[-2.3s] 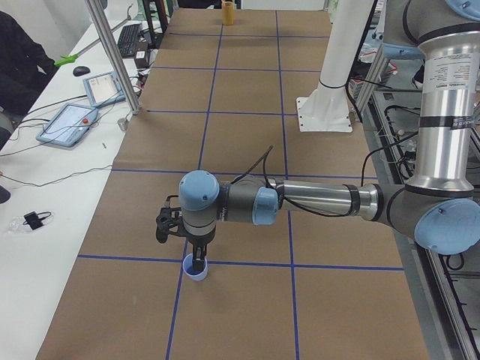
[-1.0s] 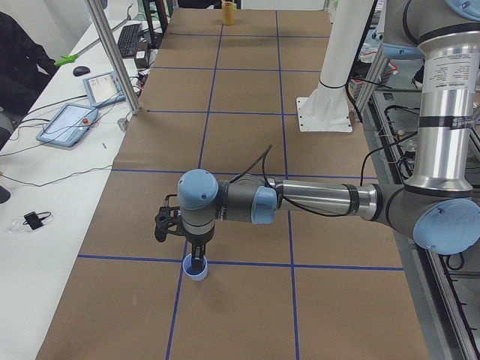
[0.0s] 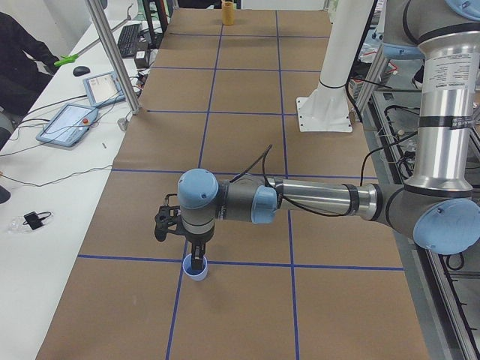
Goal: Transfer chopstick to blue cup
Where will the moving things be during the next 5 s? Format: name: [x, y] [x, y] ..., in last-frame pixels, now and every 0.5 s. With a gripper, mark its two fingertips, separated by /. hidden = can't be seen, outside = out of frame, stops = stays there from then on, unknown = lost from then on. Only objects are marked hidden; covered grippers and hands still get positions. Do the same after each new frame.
blue cup: [196, 268] [196, 268] [196, 268] [196, 268] [196, 268] [196, 268] [196, 268] [196, 268] [195, 267] [185, 241] [174, 214]
robot's left gripper: [198, 264]/[201, 235] [198, 264]/[201, 235] [198, 252]/[202, 224] [198, 251]/[203, 225] [192, 257]/[199, 232] [190, 261]/[196, 238] [192, 262]/[198, 239] [195, 263]/[201, 240] [198, 262]/[202, 249] [200, 256]/[200, 255] [180, 213]/[181, 212]

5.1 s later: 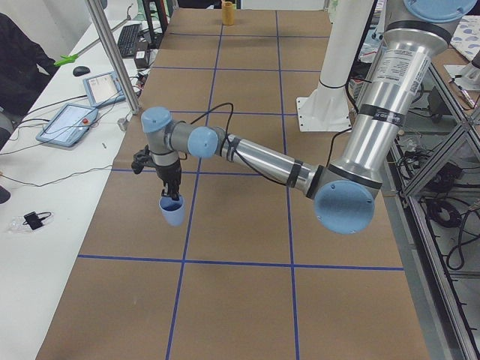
blue cup: [173, 210] [192, 160] [211, 110] [217, 101] [219, 103] stops
robot's left gripper: [177, 201]/[178, 200] [194, 135]/[194, 134] [214, 97]/[213, 96] [215, 95]/[215, 95] [220, 96]/[219, 95] [222, 95]/[220, 88] [216, 89]/[213, 77] [211, 98]/[209, 86] [210, 100]/[208, 87] [210, 101]/[208, 88] [211, 104]/[209, 91]
robot's right gripper: [234, 4]/outside [234, 4]/outside [235, 4]/outside [236, 4]/outside [236, 4]/outside [235, 4]/outside [236, 4]/outside outside outside outside outside

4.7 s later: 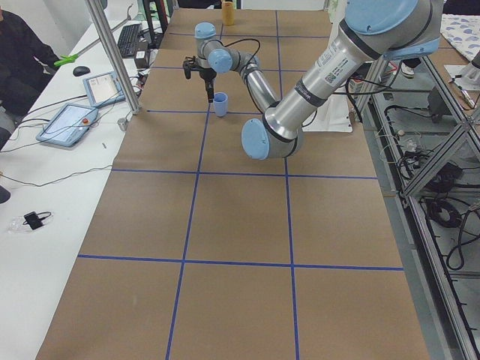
robot's right gripper: outside outside outside [225, 2]/outside [225, 3]/outside [222, 1]/outside outside outside outside outside outside

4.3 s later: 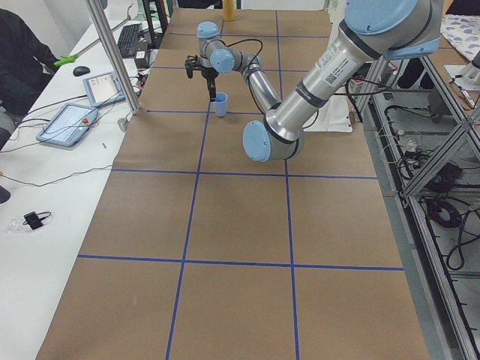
pink chopstick: hidden hidden hidden hidden hidden [198, 30] [205, 51] [209, 67] [212, 79] [215, 84] [216, 88]
robot's left gripper: [212, 101]/[210, 88] [213, 102]/[211, 89] [213, 106]/[211, 92] [211, 110]/[209, 96] [193, 120]/[194, 105] [181, 136]/[184, 120] [180, 139]/[184, 122] stops
robot's right gripper: outside outside outside outside outside [190, 13]/[191, 13] [198, 34]/[198, 34] [204, 54]/[205, 54] [205, 62]/[206, 61] [210, 68]/[210, 67] [210, 71]/[211, 69]

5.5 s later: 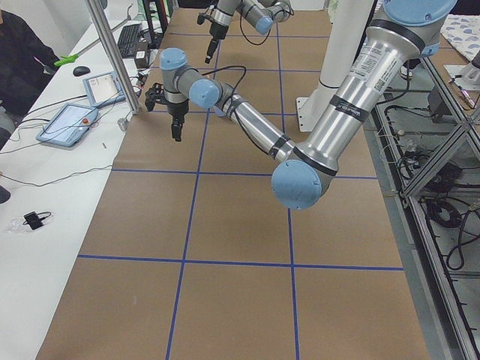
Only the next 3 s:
robot's left gripper: [178, 141]/[181, 124] [168, 165]/[175, 147] [165, 206]/[173, 184] [181, 244]/[188, 219] [193, 257]/[197, 231] [203, 264]/[205, 236] [203, 265]/[205, 238]
robot's right gripper: [206, 62]/[209, 58] [200, 30]/[203, 25] [212, 7]/[212, 1] outside outside stops

